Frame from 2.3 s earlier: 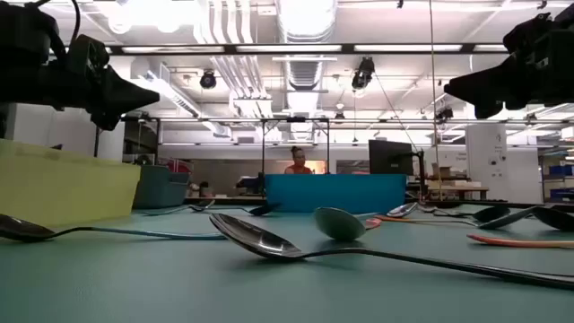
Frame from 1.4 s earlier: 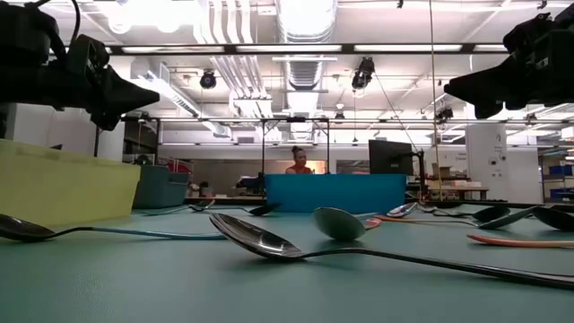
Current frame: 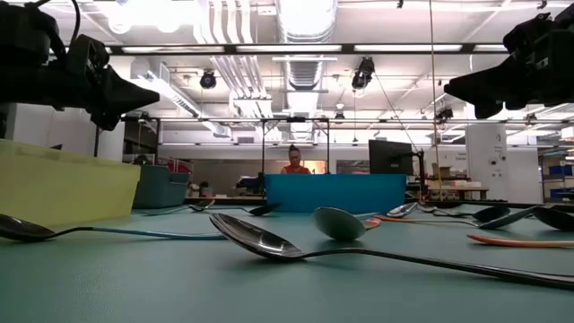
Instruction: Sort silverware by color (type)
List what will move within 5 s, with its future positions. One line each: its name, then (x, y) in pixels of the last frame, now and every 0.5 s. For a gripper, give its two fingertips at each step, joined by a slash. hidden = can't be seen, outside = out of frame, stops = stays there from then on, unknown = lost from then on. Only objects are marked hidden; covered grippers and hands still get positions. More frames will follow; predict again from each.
robot's left gripper: (158, 99)/(158, 99) (158, 99)/(158, 99) (158, 99)/(158, 99) (158, 99)/(158, 99) (158, 99)/(158, 99) (158, 99)/(158, 99) (158, 99)/(158, 99) (158, 99)/(158, 99) (158, 94)/(158, 94) (143, 22)/(143, 22) outside
robot's right gripper: (447, 102)/(443, 105) (447, 102)/(443, 105) (447, 102)/(443, 105) (447, 102)/(443, 105) (447, 102)/(443, 105) (447, 102)/(443, 105) (447, 102)/(443, 105) (447, 102)/(443, 105) (441, 78)/(438, 86) (423, 67)/(422, 76) (429, 84)/(435, 91)

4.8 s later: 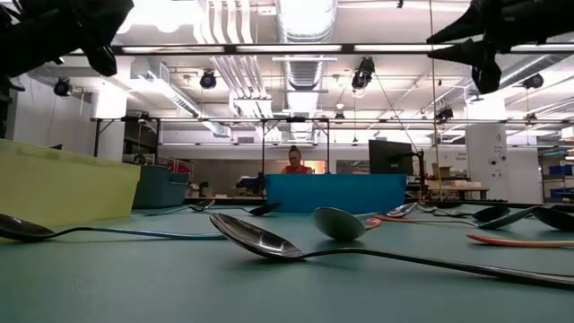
dark-handled metal spoon: (438, 211) (438, 211) (438, 211) (438, 211) (438, 211) (438, 211) (438, 211) (438, 211) (437, 205) (434, 190) (432, 176)
robot's left gripper: (134, 1)/(134, 1) (171, 2)/(171, 2) (208, 19)/(208, 19) (202, 19)/(202, 19) stops
robot's right gripper: (417, 63)/(419, 72) (453, 110)/(461, 115) (450, 125)/(458, 129) (429, 142)/(439, 146) (438, 176)/(447, 177) (444, 195)/(453, 195) (434, 201)/(453, 200) (430, 211)/(447, 210) (434, 214)/(442, 213) (438, 213)/(439, 213) (436, 191)/(436, 191)

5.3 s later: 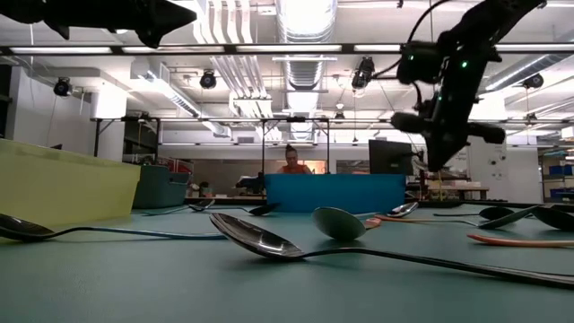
dark-handled metal spoon: (430, 167) (385, 135) (340, 104) (295, 73) (250, 81) (204, 106) (186, 116) (179, 131) (177, 140) stops
robot's left gripper: (198, 16)/(198, 16) (196, 14)/(196, 14) (196, 16)/(196, 16) (192, 13)/(192, 13) outside outside outside stops
robot's right gripper: (431, 167)/(432, 167) (383, 110)/(384, 111) (337, 79)/(338, 79) (295, 79)/(295, 79) (250, 83)/(250, 83) (202, 103)/(202, 103) (192, 109)/(192, 109) (182, 124)/(182, 124) stops

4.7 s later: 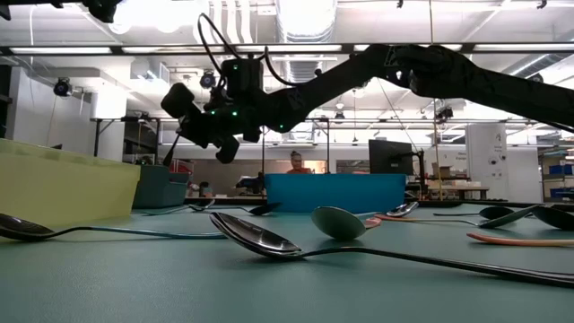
robot's left gripper: outside outside (154, 1)/(154, 1) (163, 39)/(163, 39) (164, 38)/(164, 38) (164, 38)/(164, 38) (164, 39)/(164, 39) (167, 40)/(167, 40) (173, 33)/(173, 33) (179, 39)/(179, 39) (188, 43)/(188, 43)
robot's right gripper: (183, 127)/(183, 127) (181, 128)/(182, 129) (179, 119)/(180, 119) (178, 109)/(179, 110) (176, 133)/(177, 134) (174, 135)/(179, 138) (171, 119)/(177, 121) (266, 73)/(268, 74) outside outside outside

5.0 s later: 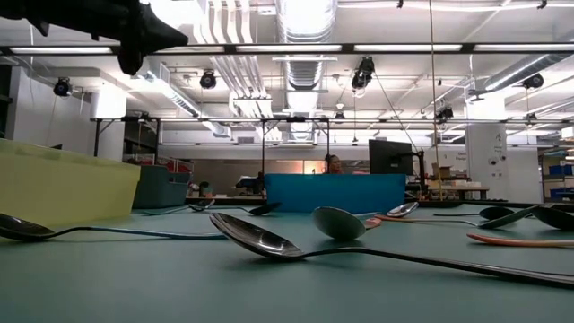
shiny silver spoon: (384, 213) (384, 213) (384, 213) (384, 213) (384, 213) (384, 213) (384, 213) (384, 213) (385, 213) (385, 211) (349, 193)
robot's left gripper: (190, 42)/(190, 42) (230, 32)/(230, 32) (277, 41)/(277, 41) (303, 126)/(303, 126) (353, 175)/(353, 175) (358, 193)/(358, 193) (357, 204)/(365, 206) (359, 217)/(370, 222) (361, 221)/(366, 223) (362, 221)/(362, 221) (350, 184)/(350, 184)

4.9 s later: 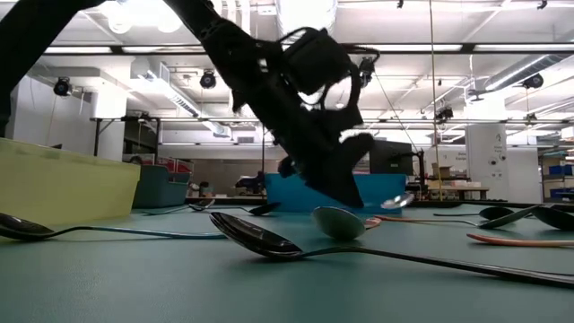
shiny silver spoon: (377, 204) (275, 165) (173, 125) (72, 86) (34, 102) (18, 160) hidden hidden hidden hidden hidden
robot's left gripper: (356, 203)/(356, 203) (321, 115)/(321, 115) (188, 65)/(188, 65) (47, 68)/(47, 68) (7, 83)/(7, 83) outside outside outside outside outside outside

